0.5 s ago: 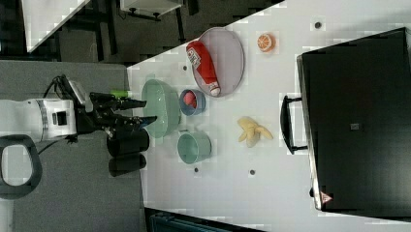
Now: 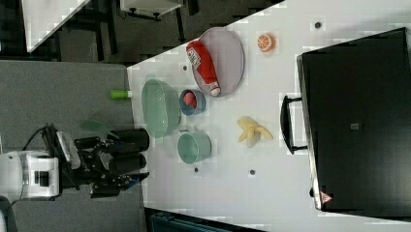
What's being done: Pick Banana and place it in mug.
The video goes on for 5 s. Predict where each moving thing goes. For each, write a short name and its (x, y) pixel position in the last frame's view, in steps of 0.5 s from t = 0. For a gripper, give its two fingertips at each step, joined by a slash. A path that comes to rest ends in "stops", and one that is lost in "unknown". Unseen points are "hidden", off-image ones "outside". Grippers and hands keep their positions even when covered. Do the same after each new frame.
yellow peeled toy banana: (253, 131) (253, 131) (253, 131) (253, 131) (252, 131) (230, 132) (200, 133) (173, 135) (171, 141) (170, 147) (177, 150)
black robot gripper: (132, 145)/(149, 174) (173, 142)/(185, 161) (213, 138)/(221, 149) (254, 135)/(257, 137) (256, 137)/(259, 138) (235, 139)/(239, 140) (205, 141)/(208, 142) (177, 143)/(181, 144) (174, 148)/(178, 150) (171, 153)/(175, 155) (170, 153)/(178, 158)

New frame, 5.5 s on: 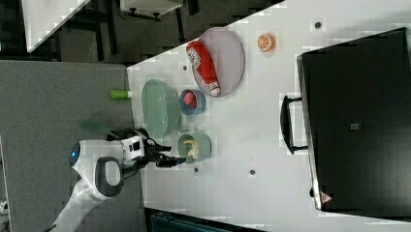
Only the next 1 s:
black robot gripper: (171, 149)/(186, 160) (162, 131)/(177, 147) (138, 125)/(154, 153)

